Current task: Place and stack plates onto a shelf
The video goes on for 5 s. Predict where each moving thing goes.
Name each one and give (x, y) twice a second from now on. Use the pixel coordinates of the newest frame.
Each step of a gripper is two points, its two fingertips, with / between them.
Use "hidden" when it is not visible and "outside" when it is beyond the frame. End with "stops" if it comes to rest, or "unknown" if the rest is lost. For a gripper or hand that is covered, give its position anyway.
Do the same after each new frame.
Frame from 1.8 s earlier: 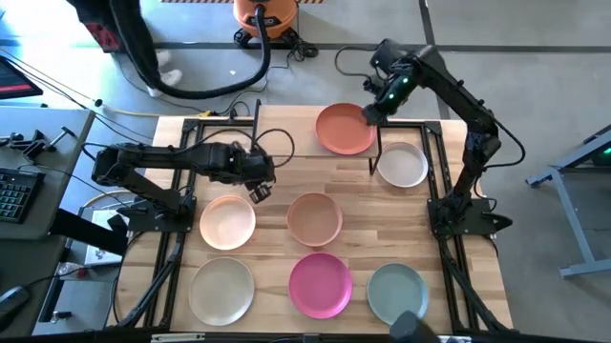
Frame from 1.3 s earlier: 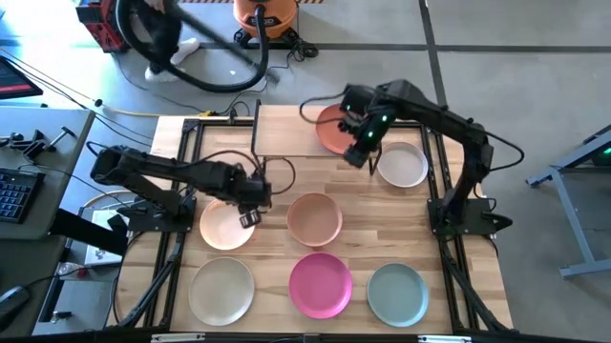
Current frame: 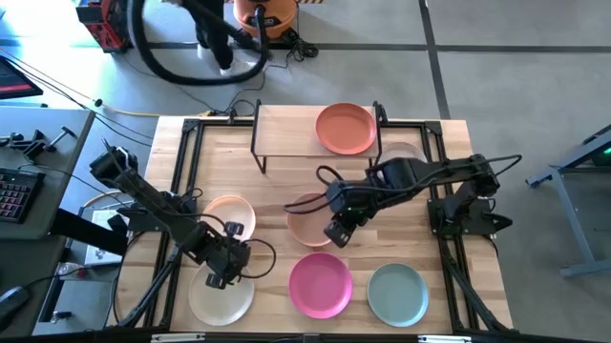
beige plate: (221, 292) (221, 292) (221, 291) (221, 291) (223, 293) (238, 284) (261, 248) (274, 219) (283, 198) (291, 182) (298, 175)
robot's left gripper: (241, 255)/(238, 263) (237, 256)/(234, 264) (236, 256)/(234, 264) (237, 257)/(234, 263) (237, 262)/(237, 263) (243, 252)/(243, 252) (254, 217)/(254, 217) (260, 185)/(260, 185) (262, 170)/(262, 170) (270, 155)/(270, 155) (275, 147)/(275, 147)
robot's right gripper: (334, 229)/(337, 224) (333, 230)/(337, 225) (333, 228)/(337, 224) (333, 228)/(337, 223) (333, 228)/(337, 223) (333, 228)/(337, 223) (330, 219)/(334, 214) (328, 206)/(332, 200) (326, 191)/(332, 184) (318, 168)/(326, 159) (320, 161)/(324, 157)

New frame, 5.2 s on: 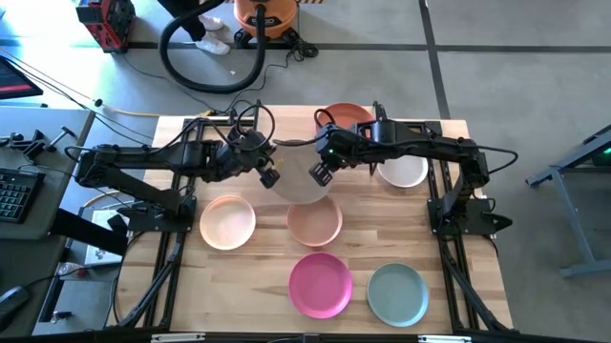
beige plate: (300, 173) (303, 175) (313, 174) (325, 151) (333, 139) (341, 128) stops
robot's left gripper: (275, 147)/(275, 147) (280, 151)/(282, 153) (286, 143)/(290, 148) (279, 132)/(282, 138) (278, 131)/(282, 137) (274, 124)/(278, 130) (273, 122)/(277, 128) (271, 120)/(276, 126) (269, 115)/(274, 120) (269, 124)/(273, 130) (271, 154)/(275, 160)
robot's right gripper: (322, 158)/(323, 158) (323, 156)/(323, 156) (333, 154)/(333, 154) (344, 129)/(344, 129) (357, 104)/(357, 104) (362, 108)/(362, 108) (365, 111)/(365, 111) (363, 110)/(365, 109) (363, 107)/(366, 105) (363, 104)/(366, 102) (341, 139)/(343, 135)

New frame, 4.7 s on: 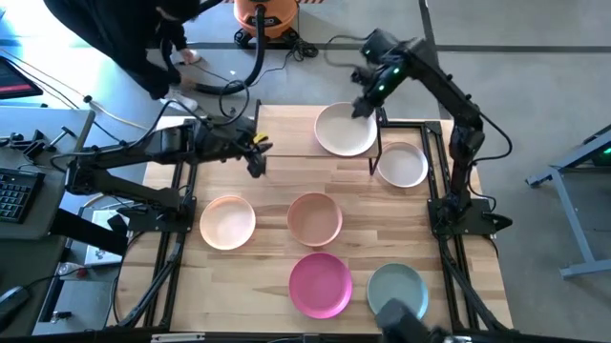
magenta plate: (320, 285) (320, 285) (320, 285) (320, 285) (320, 285) (320, 285) (320, 285) (320, 285) (320, 287) (314, 292) (304, 285)
robot's left gripper: (269, 138)/(273, 144) (277, 167)/(280, 173) (283, 211)/(285, 217) (286, 242)/(288, 248) (292, 259)/(294, 264) (294, 262)/(296, 268) (294, 260)/(296, 266) (294, 264)/(297, 269) (296, 268)/(298, 274) (297, 271)/(297, 271) (293, 266)/(293, 266)
robot's right gripper: (353, 117)/(355, 114) (336, 153)/(338, 149) (332, 168)/(337, 164) (331, 174)/(337, 171) (330, 185)/(335, 181) stops

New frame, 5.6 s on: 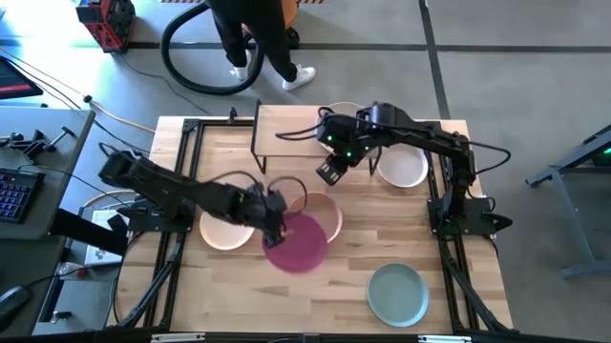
magenta plate: (295, 243) (301, 213) (307, 183) (308, 173) (308, 169) (308, 165) (310, 163) (313, 161) (315, 160) (320, 159) (331, 144)
robot's left gripper: (281, 215)/(281, 215) (275, 174)/(275, 174) (284, 158)/(284, 158) (287, 146)/(287, 146) (287, 142)/(287, 142) (286, 141)/(286, 141) (289, 138)/(289, 138) (292, 136)/(292, 137) (292, 135)/(293, 135) (297, 132)/(301, 136) (295, 119)/(298, 124)
robot's right gripper: (331, 169)/(336, 164) (327, 162)/(330, 156) (324, 158)/(326, 151) (327, 153)/(330, 146) (328, 149)/(331, 142) (330, 144)/(334, 138) (330, 144)/(334, 138) (332, 140)/(333, 139) (333, 137)/(333, 137) (336, 135)/(336, 135) (347, 119)/(347, 119)

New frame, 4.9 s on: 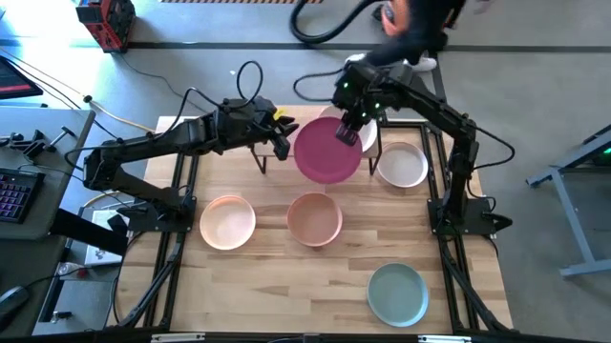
magenta plate: (327, 151) (344, 119) (344, 118) (344, 117) (344, 120) (346, 116) (348, 114) (347, 116) (351, 118) (359, 118) (363, 119)
robot's right gripper: (344, 124)/(344, 124) (362, 97)/(362, 97) (365, 98)/(365, 98) (363, 101)/(363, 101) (362, 103)/(362, 103) (363, 102)/(363, 102) (369, 97)/(369, 97) (365, 100)/(365, 100) (376, 94)/(376, 94) (404, 105)/(404, 105) (385, 103)/(385, 103)

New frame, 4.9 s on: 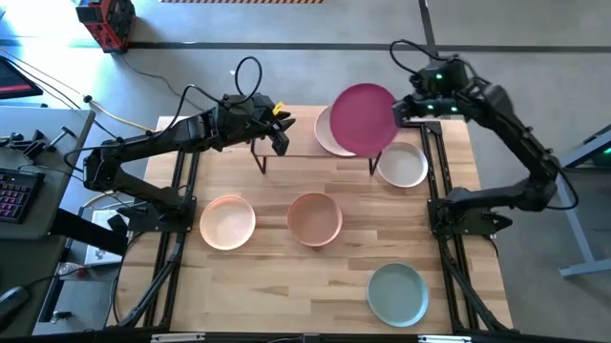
magenta plate: (365, 119) (357, 121) (350, 122) (347, 123) (347, 124) (346, 124) (346, 125) (345, 126) stops
robot's right gripper: (392, 104)/(393, 104) (374, 107)/(374, 107) (370, 109)/(370, 109) (370, 110)/(370, 110) (371, 111)/(371, 111) (371, 111)/(371, 111) (372, 113)/(372, 113) (369, 113)/(369, 113) (368, 113)/(373, 112) (363, 120)/(367, 119) (349, 153)/(352, 150)

